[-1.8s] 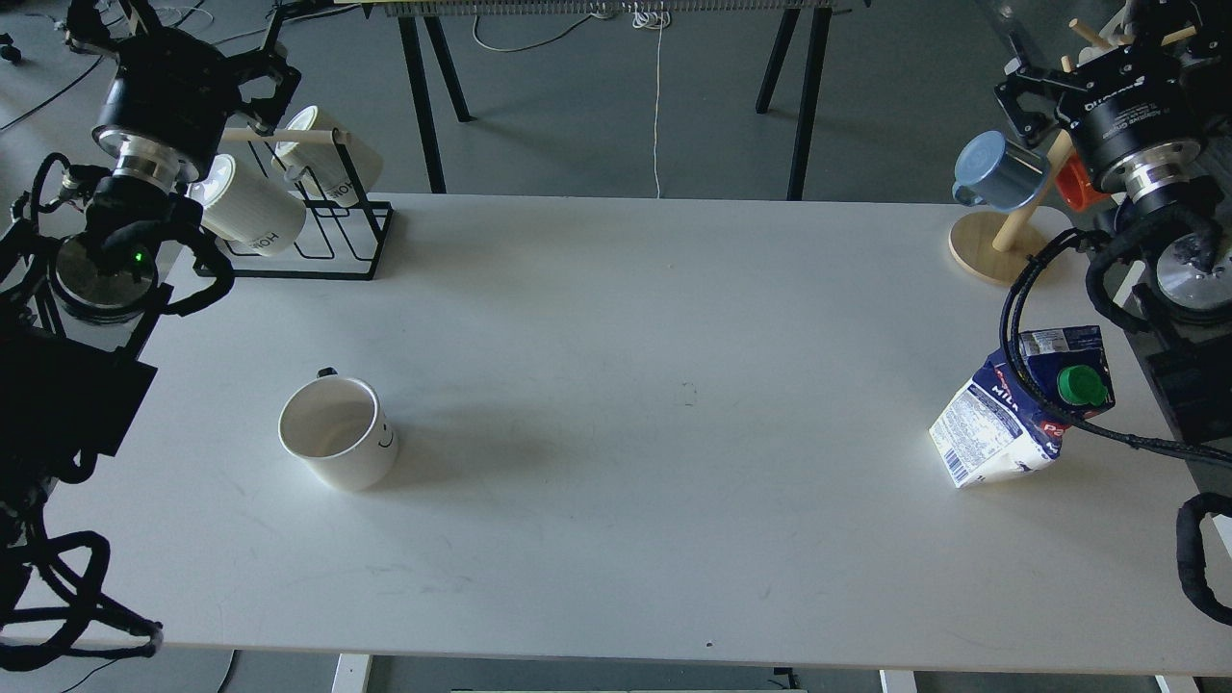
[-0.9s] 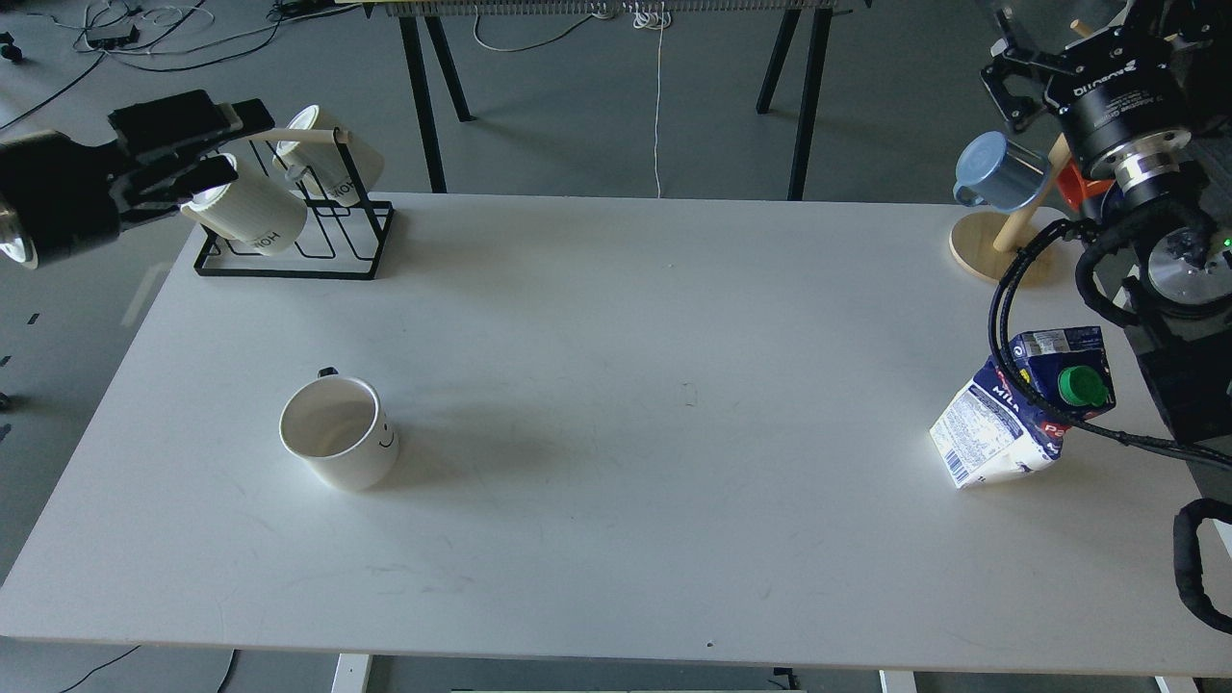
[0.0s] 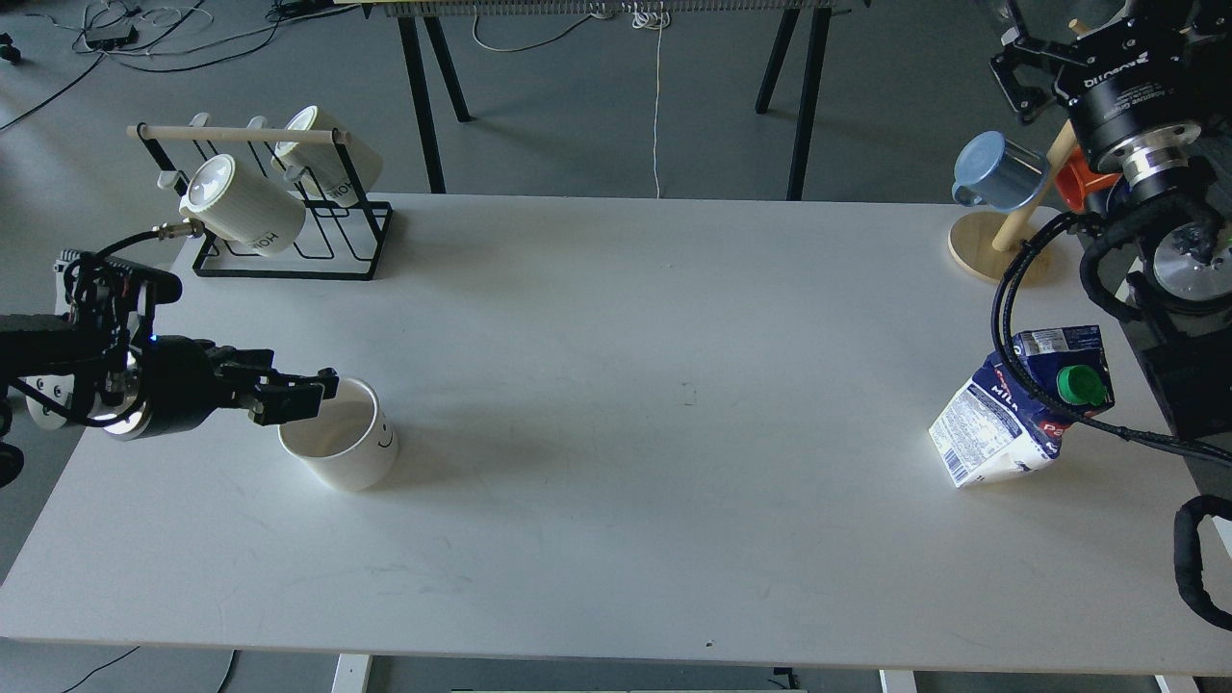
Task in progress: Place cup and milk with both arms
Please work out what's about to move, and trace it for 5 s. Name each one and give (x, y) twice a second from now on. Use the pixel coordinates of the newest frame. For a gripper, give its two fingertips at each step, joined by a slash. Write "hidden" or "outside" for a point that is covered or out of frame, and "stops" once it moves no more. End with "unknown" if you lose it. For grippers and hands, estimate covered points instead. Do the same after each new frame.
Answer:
white mug with black handle: (339, 431) (339, 431) (428, 389) (550, 330) (674, 416) (681, 445) (681, 456) stops
robot's left gripper: (323, 395)/(265, 378) (315, 410)/(298, 405) (310, 407)/(309, 407) (526, 319)/(524, 318) (654, 413)/(648, 408) (682, 436)/(633, 394) (680, 115)/(632, 142) outside outside outside/(271, 1) outside/(294, 10)
robot's right gripper: outside/(1004, 10) outside outside outside outside outside outside outside outside/(1223, 194) outside/(1161, 438) (1130, 451)/(1029, 464)

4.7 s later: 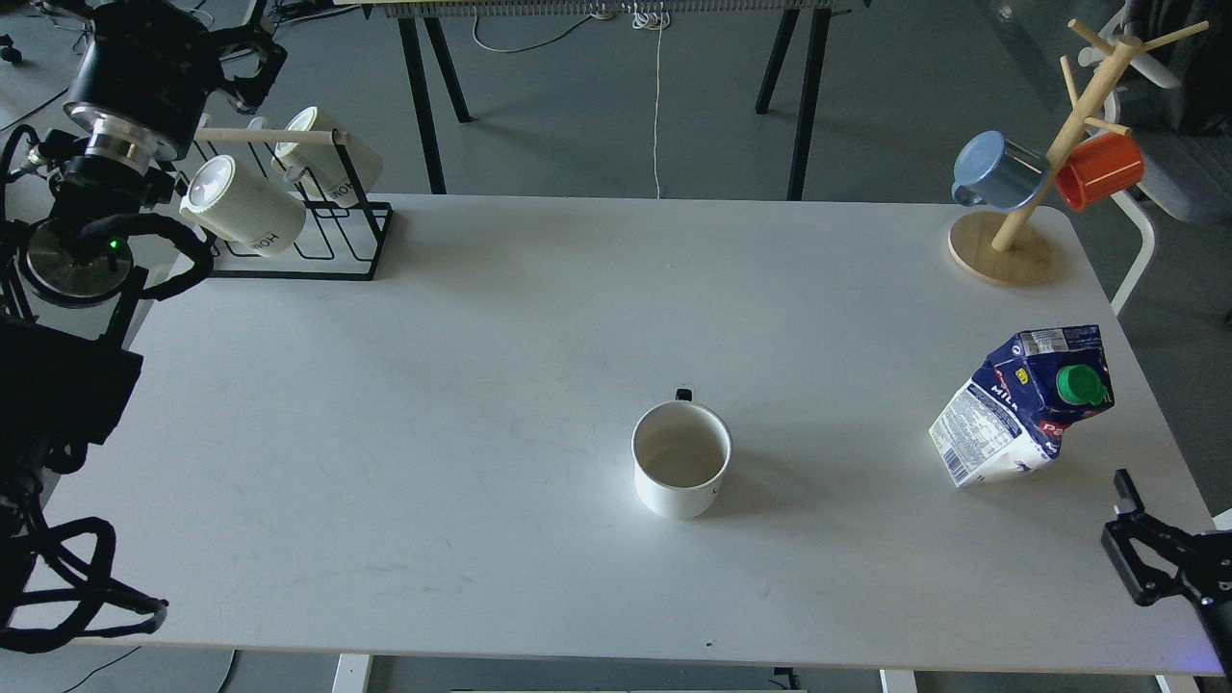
blue and white milk carton with green cap: (1020, 406) (1020, 406) (1020, 406) (1001, 402) (922, 368) (850, 396) (820, 412) stops
robot's left gripper: outside/(284, 9) outside/(292, 9) outside/(261, 4) outside/(257, 5) outside/(257, 5) outside/(258, 10) outside/(259, 18) outside/(258, 17) outside/(259, 21) stops
robot's right gripper: outside/(1115, 483) (1098, 434)/(1001, 445) (1074, 429)/(987, 435) (995, 404)/(976, 406) (923, 375)/(913, 377) (822, 406)/(810, 409) (826, 411)/(801, 418) (853, 419)/(785, 437) (867, 440)/(785, 461) (909, 485)/(823, 513) (1121, 266)/(1005, 304)

